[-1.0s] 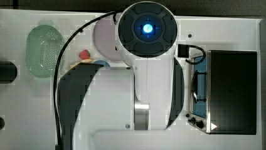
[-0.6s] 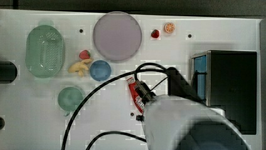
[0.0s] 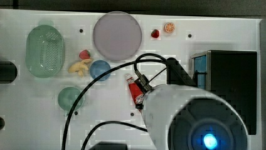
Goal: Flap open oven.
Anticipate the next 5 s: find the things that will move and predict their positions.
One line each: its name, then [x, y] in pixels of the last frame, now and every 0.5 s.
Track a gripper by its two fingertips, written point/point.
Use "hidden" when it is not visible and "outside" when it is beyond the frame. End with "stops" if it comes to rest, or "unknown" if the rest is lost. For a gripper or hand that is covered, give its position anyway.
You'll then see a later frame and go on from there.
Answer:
blue oven door with black handle: [199, 86] [199, 86] [199, 86] [199, 86] [199, 86] [199, 86] [199, 86] [197, 86] [189, 86] [180, 85] [176, 85]
gripper: [159, 106]/[147, 90] [156, 106]/[150, 99] [187, 109]/[179, 105] [212, 100]/[203, 98] [214, 95]/[207, 94] [206, 94]/[199, 93] [207, 92]/[200, 92] [201, 90]/[194, 90] [183, 87]/[177, 87] [169, 87]/[164, 87] [162, 90]/[157, 91]

